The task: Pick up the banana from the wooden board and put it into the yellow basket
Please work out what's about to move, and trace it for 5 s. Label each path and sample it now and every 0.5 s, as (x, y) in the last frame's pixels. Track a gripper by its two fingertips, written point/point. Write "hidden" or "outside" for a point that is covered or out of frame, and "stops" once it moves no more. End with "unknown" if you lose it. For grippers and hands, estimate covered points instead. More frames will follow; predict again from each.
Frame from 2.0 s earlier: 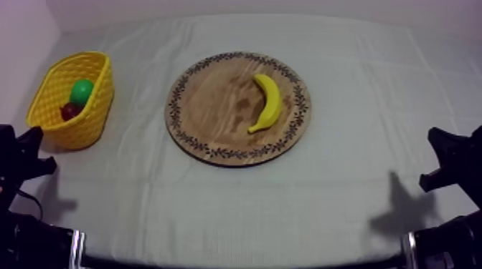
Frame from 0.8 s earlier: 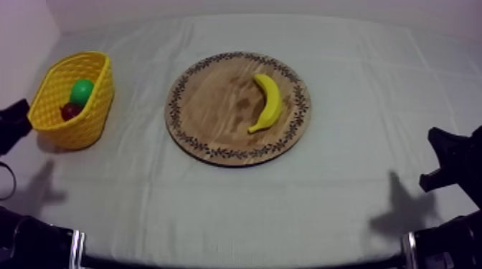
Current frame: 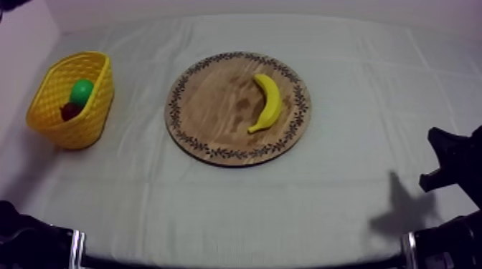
yellow banana: (271, 104) (271, 104) (271, 104) (271, 104) (271, 104) (271, 104) (271, 104) (271, 104) (271, 104) (262, 92) (239, 57)
robot's left gripper: outside outside outside (268, 7)/(270, 7) (249, 25)/(296, 27) (240, 59)/(287, 66) (246, 87)/(288, 94) (254, 91)/(291, 97) (253, 99)/(287, 104) (263, 95)/(278, 98) (245, 51)/(260, 52)

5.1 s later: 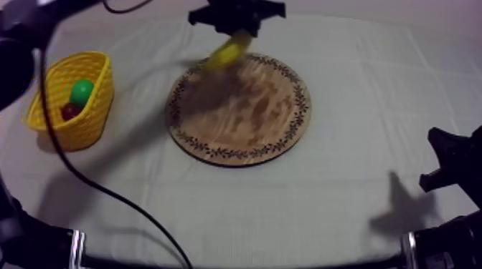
yellow banana: (233, 47) (133, 14) (71, 5) (61, 38) (51, 75) (64, 100) (72, 104) (74, 105) (75, 109) stops
robot's left gripper: (233, 38)/(250, 39) (139, 5)/(156, 5) outside (68, 31)/(82, 29) (64, 74)/(77, 74) (58, 76)/(83, 76) (49, 65)/(86, 62) (47, 35)/(57, 33) (20, 17)/(21, 17) (8, 58)/(8, 58) (17, 108)/(17, 108)

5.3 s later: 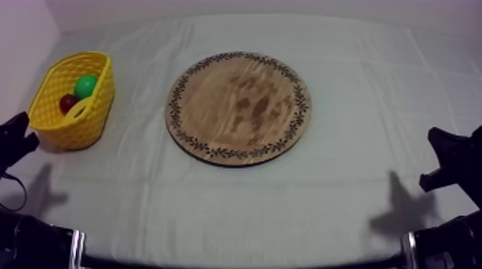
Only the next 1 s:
robot's left gripper: (25, 121)/(25, 121) (33, 130)/(33, 130) (42, 134)/(42, 134)

